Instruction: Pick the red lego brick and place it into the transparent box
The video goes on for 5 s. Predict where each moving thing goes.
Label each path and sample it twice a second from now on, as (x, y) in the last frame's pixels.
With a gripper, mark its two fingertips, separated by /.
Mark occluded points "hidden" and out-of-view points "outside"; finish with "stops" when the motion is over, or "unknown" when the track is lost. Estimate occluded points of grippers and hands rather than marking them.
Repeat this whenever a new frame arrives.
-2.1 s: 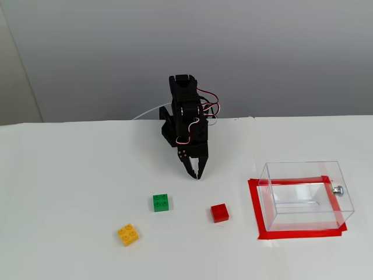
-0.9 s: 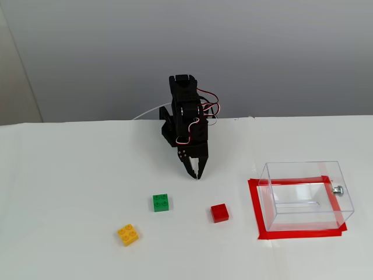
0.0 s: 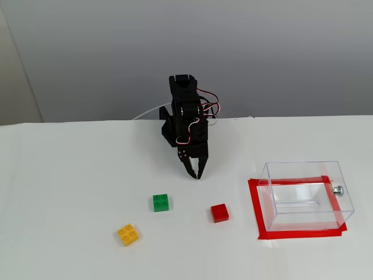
red lego brick: (220, 213) (220, 213) (220, 213) (220, 213) (220, 213) (220, 213) (220, 213) (220, 213) (221, 213) (224, 212) (226, 208)
gripper: (195, 180)/(195, 180) (198, 180)/(198, 180) (207, 188)/(206, 188) (223, 195)/(223, 195) (227, 205)/(225, 205) (234, 202)/(209, 210) (232, 205)/(208, 214) (234, 211)/(209, 219) (232, 211)/(208, 219) (231, 213)/(220, 216) (233, 214)/(222, 217)

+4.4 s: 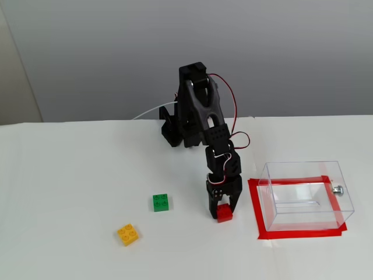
red lego brick: (224, 213) (226, 209) (227, 204) (241, 196) (271, 180) (293, 172) (303, 175) (309, 178) (309, 188) (325, 203) (325, 203)
gripper: (231, 213)/(220, 216) (234, 214)/(223, 217) (231, 209)/(219, 212) (246, 203)/(233, 207) (275, 186)/(264, 192) (299, 165)/(291, 173) (307, 171)/(300, 180) (311, 171)/(305, 180) (311, 171)/(302, 185) (311, 171)/(308, 176) (310, 173)/(310, 173)

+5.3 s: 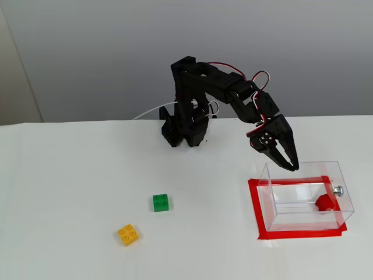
gripper: (298, 169)/(298, 169) (252, 158)/(252, 158) (202, 158)/(202, 158) (196, 175)/(196, 175) (195, 189)/(195, 189) (198, 193)/(198, 193) (195, 186)/(195, 186) (195, 182)/(195, 182) stops

